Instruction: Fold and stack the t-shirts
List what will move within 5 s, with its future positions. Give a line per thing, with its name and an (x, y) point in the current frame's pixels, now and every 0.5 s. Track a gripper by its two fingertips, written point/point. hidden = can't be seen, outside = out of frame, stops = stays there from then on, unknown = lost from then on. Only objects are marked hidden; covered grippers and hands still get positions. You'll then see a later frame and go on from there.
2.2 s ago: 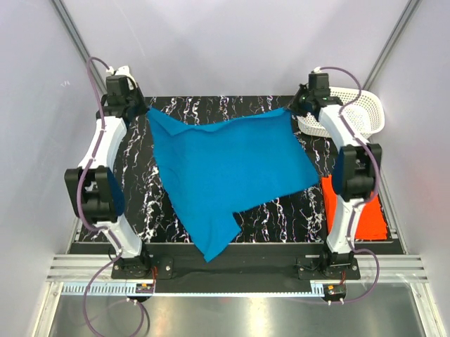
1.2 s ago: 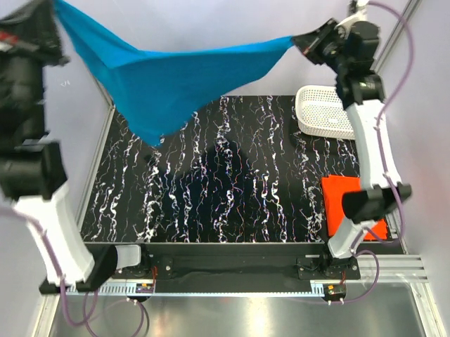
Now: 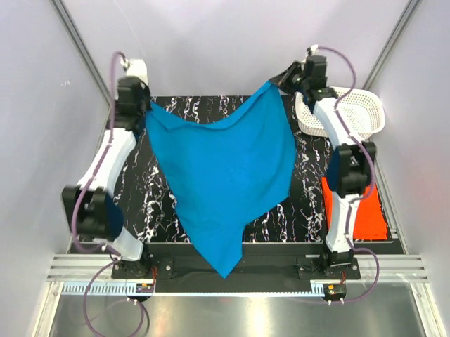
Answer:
blue t-shirt: (221, 168) (220, 162) (221, 163) (219, 161) (212, 155) (207, 152) stops
robot's left gripper: (139, 97)/(139, 97) (144, 105)/(146, 105) (145, 129)/(160, 124) (189, 188)/(198, 185) (158, 165)/(167, 160) (157, 197)/(168, 191) (165, 217)/(175, 209) stops
robot's right gripper: (270, 81)/(270, 81) (262, 91)/(263, 92) (262, 99)/(275, 108) (267, 140)/(279, 144) (278, 155)/(287, 158) (277, 155)/(286, 161) (280, 156)/(283, 158) (284, 160)/(284, 160) (270, 153)/(281, 158) (285, 161)/(292, 168) (283, 161)/(283, 161)

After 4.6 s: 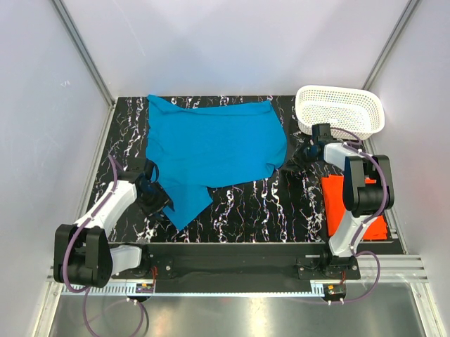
robot's left gripper: (163, 218)/(172, 210) (163, 218)/(173, 210) (163, 218)/(172, 210) (163, 220)/(172, 213) (165, 220)/(173, 213) (165, 220)/(173, 212) (165, 220)/(173, 212) (164, 219)/(173, 211) (164, 219)/(173, 211) (162, 217)/(171, 209) (165, 230)/(172, 222)
robot's right gripper: (285, 164)/(287, 165) (281, 162)/(281, 162) (285, 165)/(285, 165) (305, 158)/(309, 160) (290, 159)/(290, 159) (281, 167)/(281, 168) (294, 161)/(302, 168) (292, 167)/(299, 173) (291, 167)/(297, 171) (293, 170)/(293, 170) (294, 170)/(294, 170)

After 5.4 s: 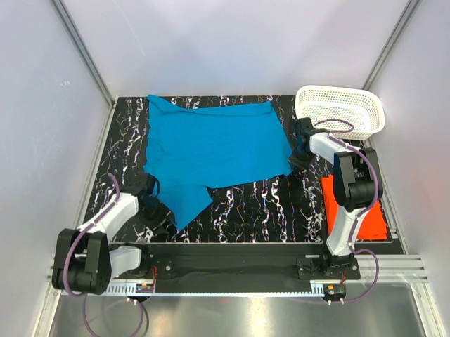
blue t-shirt: (210, 152) (210, 152) (210, 152) (210, 150) (209, 141) (186, 132) (167, 171) (207, 181) (218, 170) (213, 157) (213, 157)
robot's left gripper: (167, 231)/(174, 223) (163, 223)/(171, 216) (167, 220)/(171, 216) (168, 211)/(168, 211) (148, 153)/(148, 153) (105, 88)/(105, 88) outside (130, 96)/(130, 96) (151, 115)/(151, 115) (148, 111)/(148, 111) (149, 125)/(149, 125)
robot's right gripper: (294, 170)/(294, 170) (294, 170)/(294, 170) (294, 170)/(294, 170) (294, 170)/(294, 170) (291, 158)/(291, 158) (296, 107)/(296, 107) (337, 106)/(337, 106) (286, 117)/(286, 117) (280, 112)/(280, 112) (281, 107)/(281, 107) (283, 113)/(283, 113)

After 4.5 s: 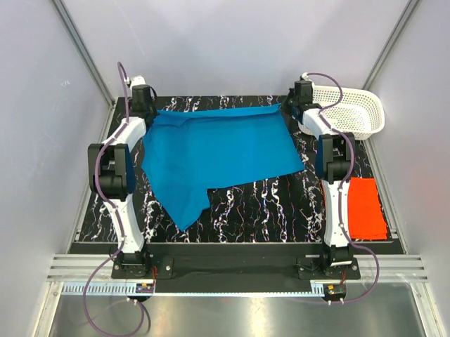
robot's left gripper: (148, 112)/(148, 112) (149, 126)/(149, 126) (150, 140)/(150, 140) (154, 146)/(154, 146) (155, 151)/(155, 151) (141, 148)/(151, 143) (144, 134)/(152, 130) (144, 131)/(151, 127) (146, 133)/(146, 133) (136, 131)/(141, 127) (133, 135)/(142, 129)
robot's right gripper: (281, 108)/(281, 108) (283, 113)/(283, 113) (284, 117)/(284, 117) (284, 120)/(284, 120) (284, 120)/(284, 120) (283, 106)/(291, 110) (271, 108)/(279, 110) (271, 111)/(276, 113) (271, 112)/(276, 114) (271, 111)/(277, 114) (272, 101)/(283, 106)

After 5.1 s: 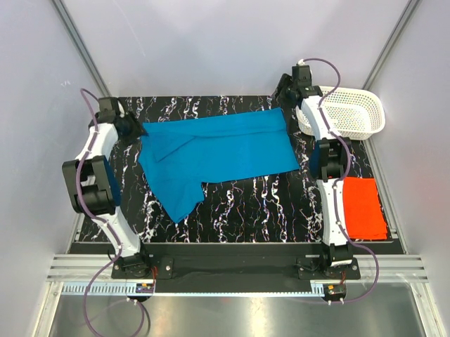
robot's left gripper: (138, 140)/(147, 134) (152, 159)/(161, 153) (154, 159)/(161, 154) (161, 156)/(161, 155) (160, 136)/(160, 136) (157, 121)/(157, 121) (159, 122)/(159, 122) (161, 122)/(161, 122) (162, 127)/(162, 127) stops
robot's right gripper: (272, 98)/(282, 103) (244, 117)/(253, 121) (236, 129)/(241, 131) (223, 122)/(228, 125) (214, 129)/(219, 132) (195, 133)/(199, 135) (185, 140)/(187, 142) (182, 138)/(184, 139) (183, 133)/(186, 135) (184, 134)/(185, 135) (184, 139)/(184, 139)

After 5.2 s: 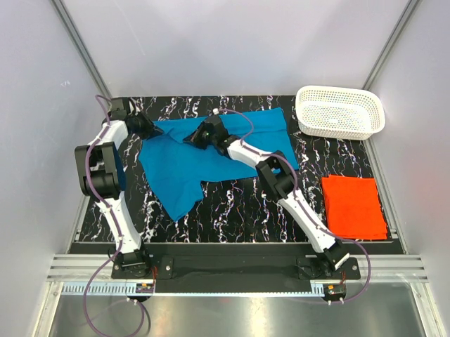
robot's left gripper: (162, 132)/(162, 132) (158, 137)/(158, 137) (159, 152)/(159, 152) (154, 156)/(159, 151) (151, 155)/(159, 148) (156, 164)/(164, 157) (161, 162)/(165, 158) (163, 152)/(163, 151) (162, 152)/(162, 152) (155, 169)/(160, 165) (143, 136)/(151, 130)
robot's right gripper: (185, 141)/(185, 141) (191, 144)/(191, 144) (191, 147)/(191, 147) (194, 151)/(194, 151) (195, 153)/(196, 153) (195, 154)/(200, 157) (194, 154)/(198, 156) (196, 157)/(196, 157) (199, 158)/(199, 158) (200, 156)/(202, 158) (217, 148)/(223, 150)

